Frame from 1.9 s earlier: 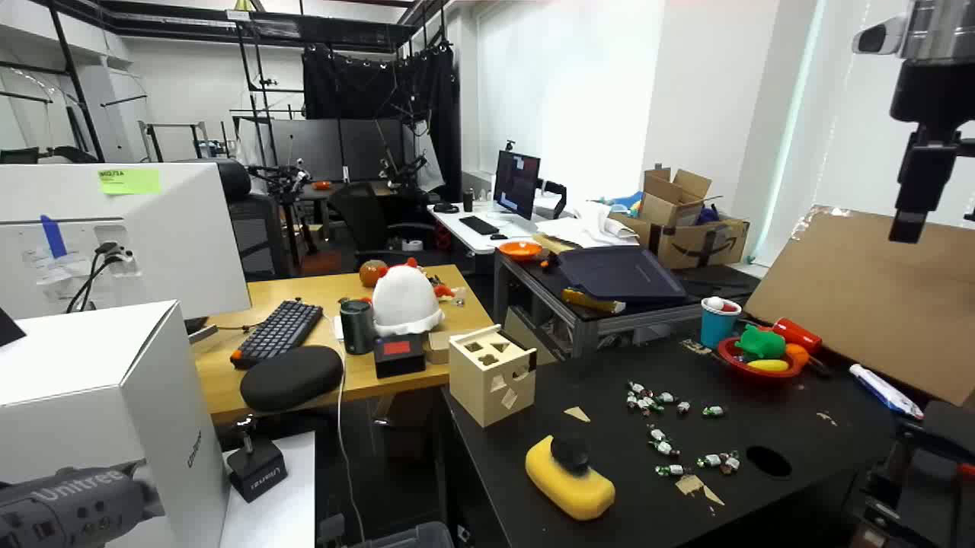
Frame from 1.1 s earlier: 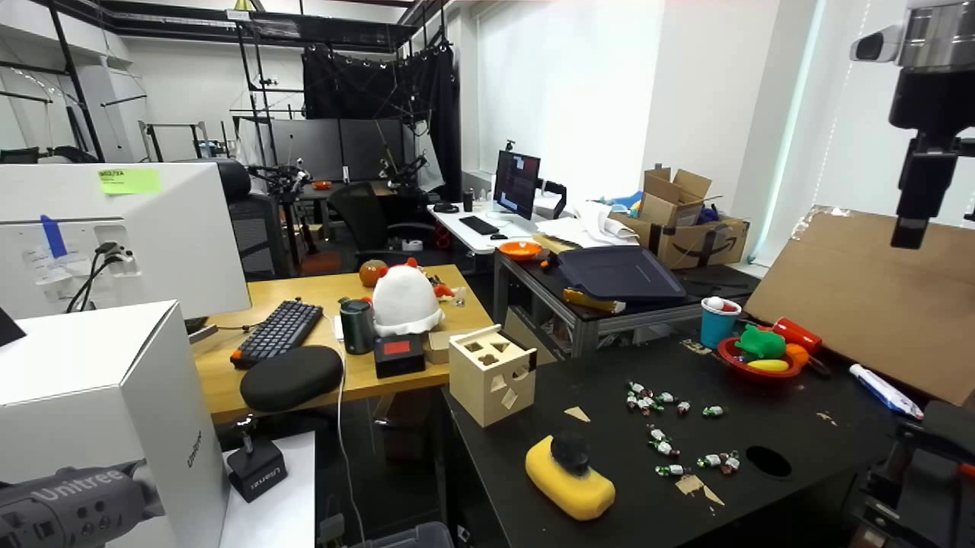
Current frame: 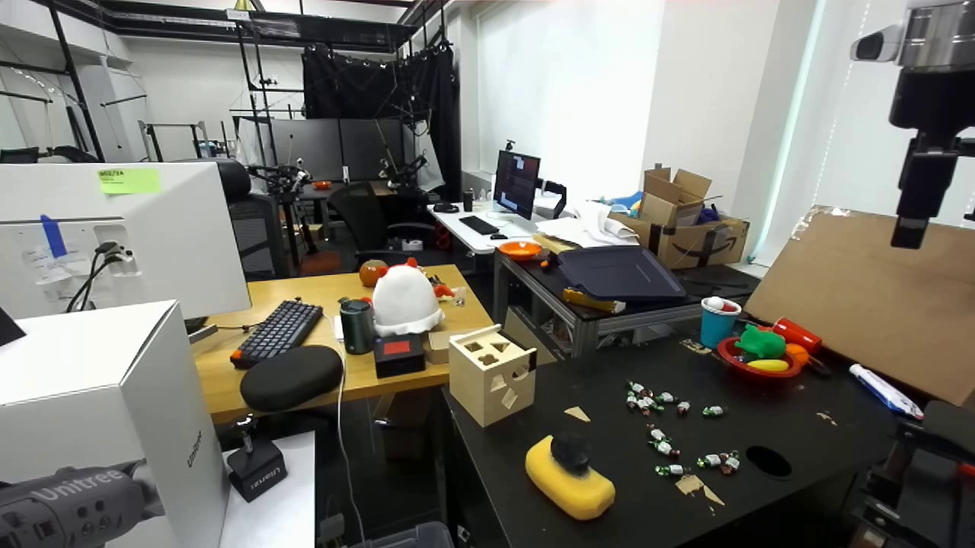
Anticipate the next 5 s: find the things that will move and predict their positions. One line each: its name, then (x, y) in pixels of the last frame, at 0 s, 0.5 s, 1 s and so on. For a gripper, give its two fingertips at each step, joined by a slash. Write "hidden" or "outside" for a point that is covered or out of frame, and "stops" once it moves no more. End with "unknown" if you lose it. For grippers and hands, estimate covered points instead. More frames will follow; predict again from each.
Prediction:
gripper: (906, 212)/(902, 245) (884, 207)/(876, 236) (824, 220)/(810, 244) (771, 240)/(752, 258) (730, 262)/(705, 275) (700, 290)/(672, 299) (680, 308)/(650, 316) (662, 320)/(630, 330) (669, 339)/(632, 349) (667, 356)/(627, 364) (668, 358)/(628, 366)

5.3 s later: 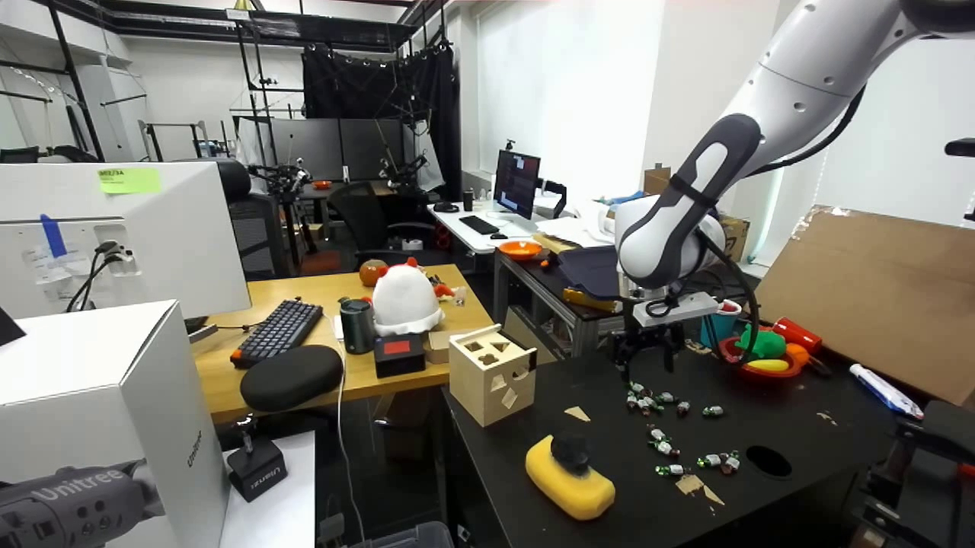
green and white wrapped candy: (635, 388) (635, 388) (635, 388) (635, 388) (635, 388) (635, 388) (634, 388) (640, 388) (660, 386) stops
green and white wrapped candy: (631, 400) (631, 400) (631, 400) (631, 400) (629, 400) (627, 399) (627, 399) (634, 398) (657, 394) stops
green and white wrapped candy: (646, 403) (646, 403) (646, 403) (646, 403) (639, 404) (630, 404) (628, 403) (636, 403) (659, 398) (663, 381) (686, 377)
gripper: (666, 371)/(627, 380) (669, 393)/(631, 403) (672, 401)/(633, 400) (665, 404)/(626, 398) (651, 409)/(618, 406) (631, 408)/(620, 408) (626, 409)/(622, 409) (632, 408)/(628, 408) (658, 406)/(653, 405) (661, 388)/(656, 386) (682, 384)/(677, 382)

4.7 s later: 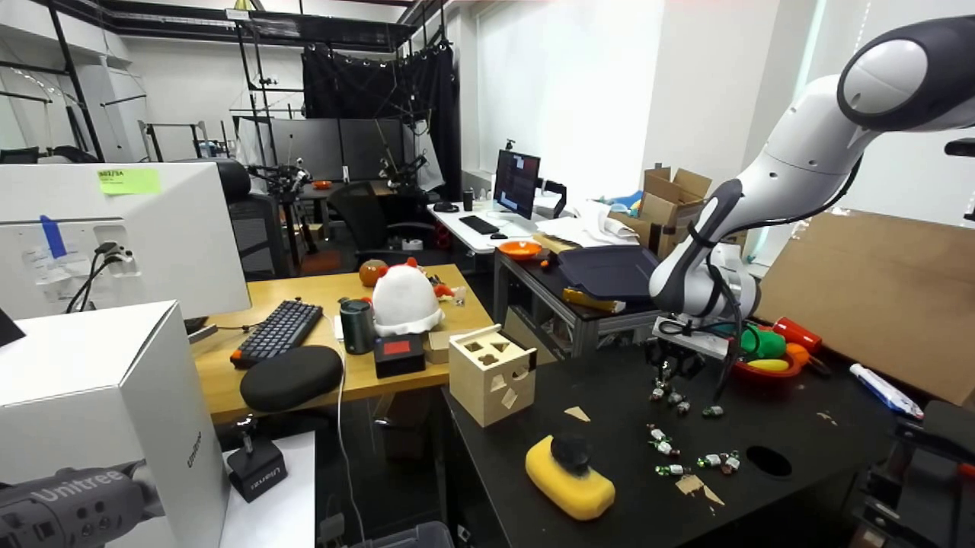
green and white wrapped candy: (664, 373) (704, 380) (715, 370) (723, 360) (732, 355) (748, 357) (750, 363) (756, 369) (756, 364) (746, 351) (743, 349)
gripper: (665, 382)/(661, 380) (702, 388)/(698, 386) (727, 382)/(722, 380) (725, 355)/(721, 353) (736, 351)/(732, 349) (752, 361)/(748, 359) (750, 372)/(746, 370) (763, 381)/(759, 379) (762, 372)/(758, 369) (747, 352)/(743, 350) (745, 349)/(741, 347)

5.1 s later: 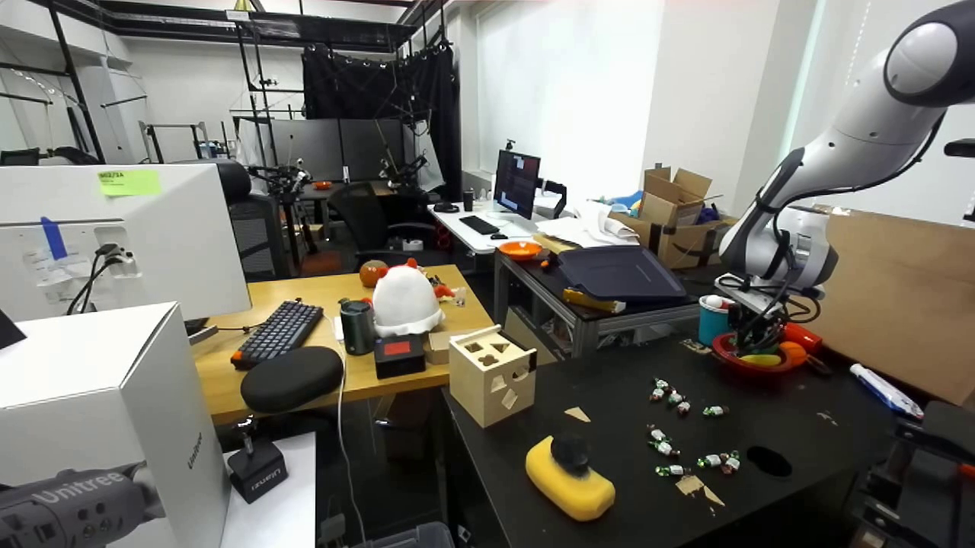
green and white wrapped candy: (743, 349) (748, 349) (749, 350) (745, 362) (743, 382) stops
gripper: (745, 349)/(741, 347) (751, 349)/(748, 347) (759, 353)/(755, 350) (758, 357)/(750, 351) (760, 361)/(737, 342) (754, 361)/(726, 339) (758, 360)/(729, 337) (769, 343)/(741, 321) (772, 341)/(744, 318) (766, 331)/(740, 307) (766, 331)/(739, 307)

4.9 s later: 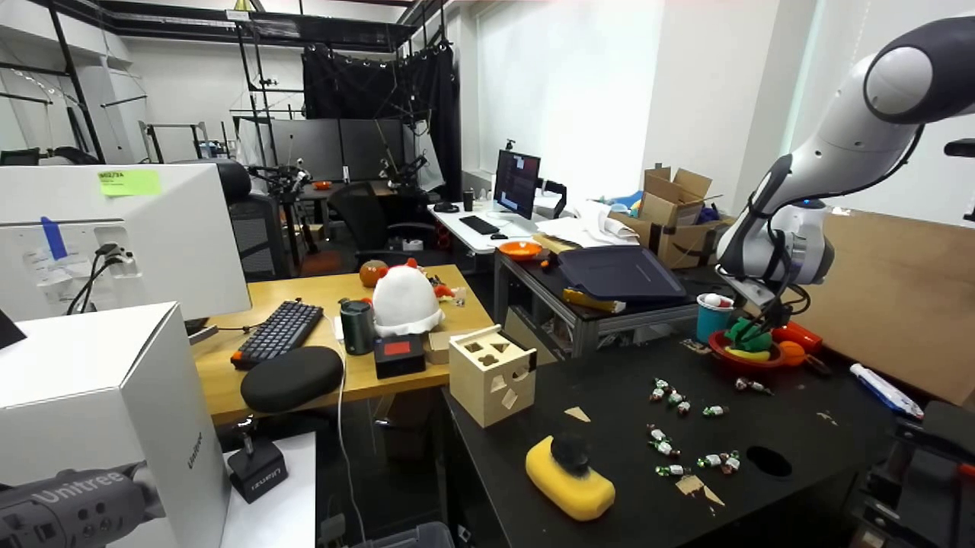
red bowl: (746, 355) (746, 355) (750, 354) (754, 352) (788, 356) (805, 369) (806, 374) (804, 375) stops
green plush toy: (748, 336) (748, 338) (753, 338) (762, 338) (808, 326) (840, 318) (846, 323) (846, 339) (849, 370) stops
yellow toy banana: (748, 355) (748, 355) (749, 354) (752, 351) (778, 361) (784, 365) (783, 365) stops
orange toy fruit: (789, 355) (789, 355) (792, 355) (796, 355) (823, 366) (846, 380) (852, 385) stops
gripper: (765, 329)/(739, 306) (766, 342)/(739, 320) (755, 336)/(743, 327) (761, 334)/(757, 330) (803, 323)/(799, 319) (837, 310)/(834, 306) (836, 313)/(833, 309) (863, 305)/(853, 289) (837, 319)/(818, 296) (802, 335)/(778, 312) (807, 353)/(780, 331)

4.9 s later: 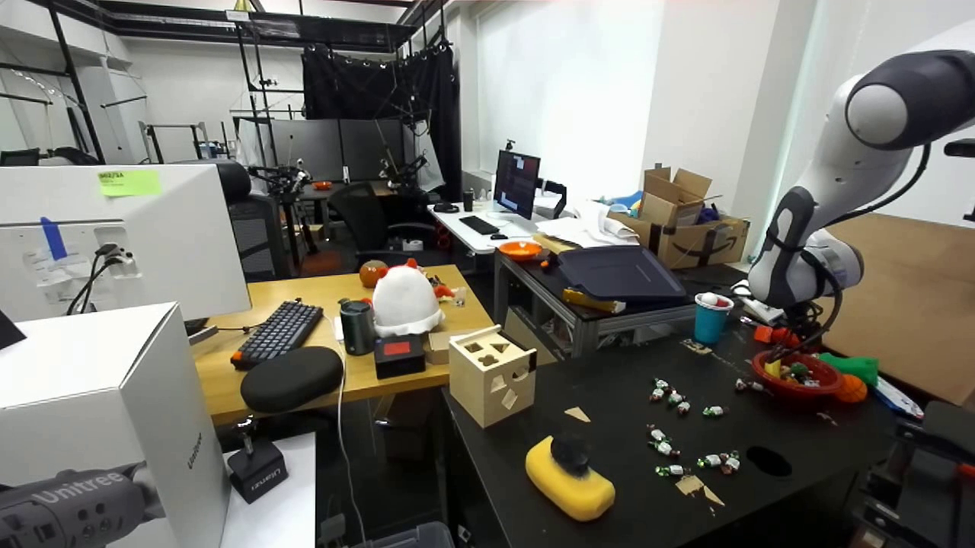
red bowl: (797, 376) (797, 376) (795, 376) (791, 373) (780, 362) (768, 359) (757, 361) (743, 365) (741, 364) (752, 369) (753, 370)
yellow toy banana: (775, 367) (775, 367) (773, 366) (769, 365) (753, 363) (714, 364) (702, 365) (689, 365) (687, 365) (677, 365) (673, 364)
orange toy fruit: (849, 388) (849, 388) (844, 388) (840, 388) (832, 386) (810, 382) (797, 379) stops
green and white wrapped candy: (742, 384) (742, 384) (742, 384) (742, 384) (739, 383) (728, 382) (719, 383) (708, 385) stops
gripper: (804, 350)/(778, 327) (804, 358)/(776, 337) (796, 372)/(768, 352) (794, 373)/(766, 354) (776, 375)/(747, 356) (756, 380)/(727, 360) (744, 380)/(713, 359) (731, 380)/(699, 359) (730, 379)/(698, 358) (754, 360)/(719, 342) (751, 340)/(714, 323)

